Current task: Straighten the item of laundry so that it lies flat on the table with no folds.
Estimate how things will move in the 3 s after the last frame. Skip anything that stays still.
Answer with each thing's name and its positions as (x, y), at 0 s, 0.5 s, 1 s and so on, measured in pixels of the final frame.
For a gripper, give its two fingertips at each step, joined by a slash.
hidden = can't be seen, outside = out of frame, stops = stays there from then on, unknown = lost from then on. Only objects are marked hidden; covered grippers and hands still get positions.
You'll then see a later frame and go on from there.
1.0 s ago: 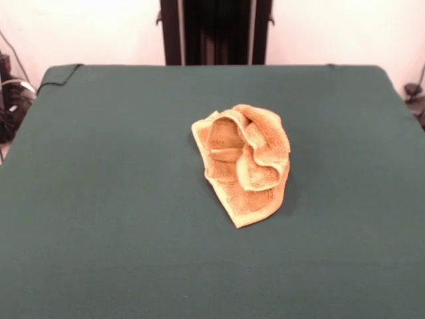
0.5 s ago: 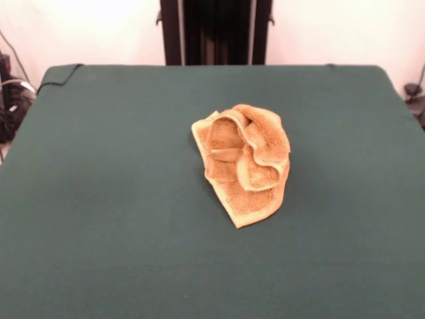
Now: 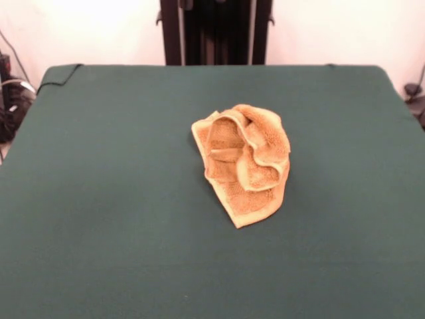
gripper: outside/(192, 2) (230, 12)/(211, 22) (234, 19)/(221, 30) (240, 24)/(228, 36) (245, 35)/(235, 48) (242, 42)/(233, 56) (247, 52)/(239, 66)

